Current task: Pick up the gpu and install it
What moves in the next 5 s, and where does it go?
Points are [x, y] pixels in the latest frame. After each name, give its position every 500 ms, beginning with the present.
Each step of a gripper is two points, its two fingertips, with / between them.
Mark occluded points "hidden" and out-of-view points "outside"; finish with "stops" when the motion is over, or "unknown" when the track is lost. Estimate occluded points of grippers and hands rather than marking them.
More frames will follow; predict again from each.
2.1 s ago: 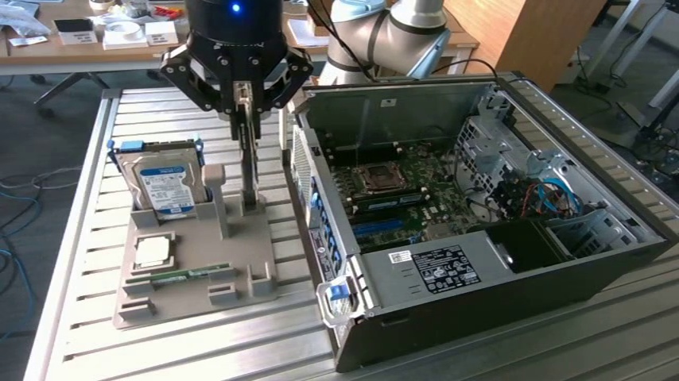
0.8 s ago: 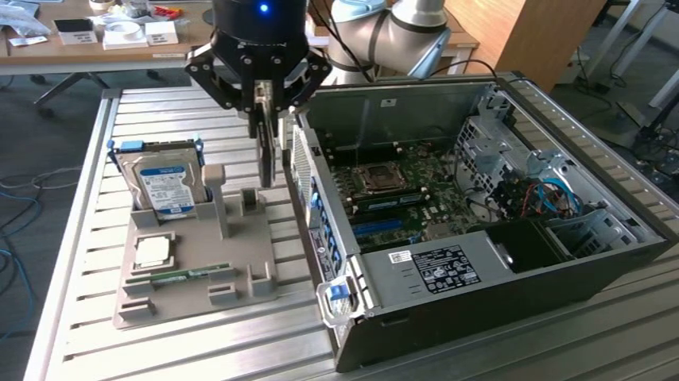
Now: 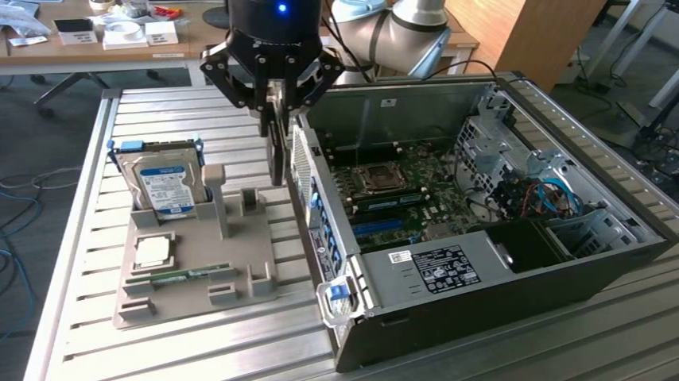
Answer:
graphics card: [278, 133] [286, 133] [294, 132] [302, 131] [314, 131] [326, 130] [338, 128] [349, 127] [360, 126] [371, 125] [380, 124]
gripper: [282, 131]/[267, 132] [287, 131]/[272, 131] [296, 130]/[281, 130] [307, 128]/[292, 129] [318, 127]/[304, 127] [330, 126]/[316, 126] [341, 125]/[327, 125] [352, 124]/[338, 124] [363, 122]/[349, 122] [373, 121]/[361, 121] [384, 120]/[371, 120]

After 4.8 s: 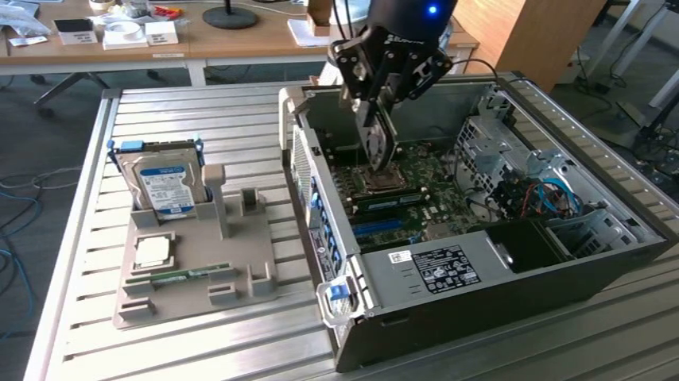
graphics card: [377, 124] [385, 123] [394, 122] [402, 121] [410, 120] [417, 118] [424, 117] [430, 117] [434, 117] stops
gripper: [380, 121]/[367, 121] [389, 120]/[377, 120] [398, 119]/[386, 119] [407, 118]/[395, 118] [415, 117]/[403, 117] [423, 116]/[411, 116] [431, 115]/[419, 115] [437, 114]/[426, 114] [439, 114]/[428, 114] [440, 116]/[429, 116] [443, 120]/[431, 120]

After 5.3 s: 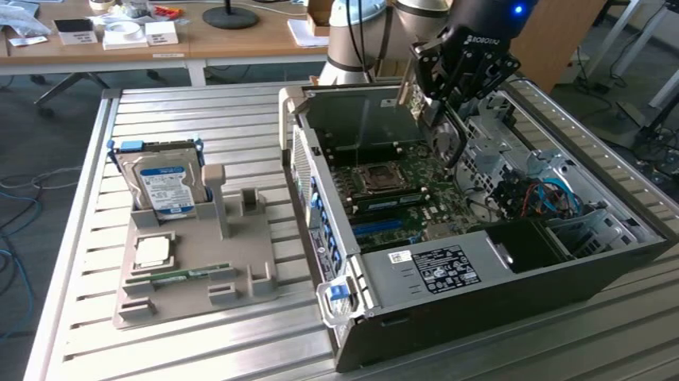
graphics card: [437, 121] [442, 120] [448, 119] [459, 117] [469, 115] [480, 113] [490, 111] [493, 110] [496, 109] [499, 109] [502, 109]
gripper: [443, 120]/[431, 120] [447, 119]/[435, 119] [455, 118]/[444, 118] [467, 117]/[456, 117] [477, 115]/[466, 115] [487, 114]/[477, 114] [496, 113]/[486, 113] [500, 112]/[489, 112] [501, 112]/[491, 112] [507, 112]/[497, 112] [508, 111]/[498, 111]

